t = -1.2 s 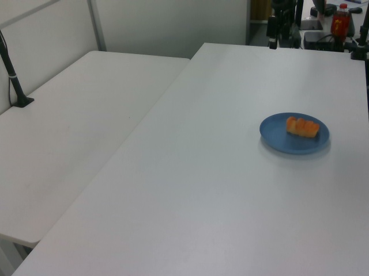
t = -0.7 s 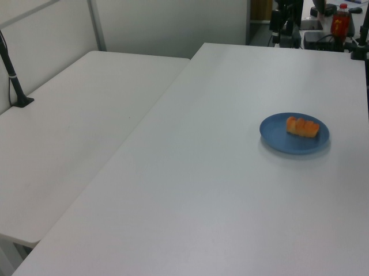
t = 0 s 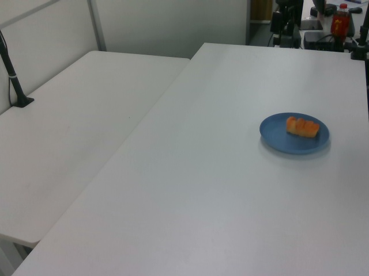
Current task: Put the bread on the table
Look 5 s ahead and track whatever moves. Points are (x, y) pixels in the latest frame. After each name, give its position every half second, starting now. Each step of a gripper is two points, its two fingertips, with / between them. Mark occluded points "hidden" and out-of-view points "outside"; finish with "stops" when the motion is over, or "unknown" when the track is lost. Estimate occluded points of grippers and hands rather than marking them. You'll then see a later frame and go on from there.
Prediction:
golden bread loaf: (303, 127) (303, 127) (303, 127) (303, 127) (303, 128) (302, 129) (300, 124) (290, 113) (284, 129) (291, 182) (288, 219)
gripper: (289, 36)/(277, 44) (297, 50)/(286, 59) (302, 86)/(294, 97) (305, 107)/(297, 119) (302, 121)/(295, 133) (301, 127)/(297, 135) (299, 126)/(296, 131) (291, 105)/(288, 110) (279, 122)/(276, 128) (290, 174)/(288, 183) (286, 215)/(283, 227)

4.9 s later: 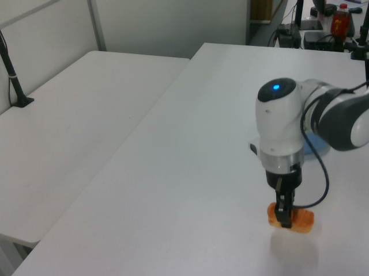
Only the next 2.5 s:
golden bread loaf: (291, 218) (282, 224) (280, 228) stops
gripper: (288, 210)/(286, 222) (280, 217)/(277, 231) (282, 213)/(275, 237) (274, 190)/(266, 214) (264, 113)/(255, 130) (272, 60)/(263, 72)

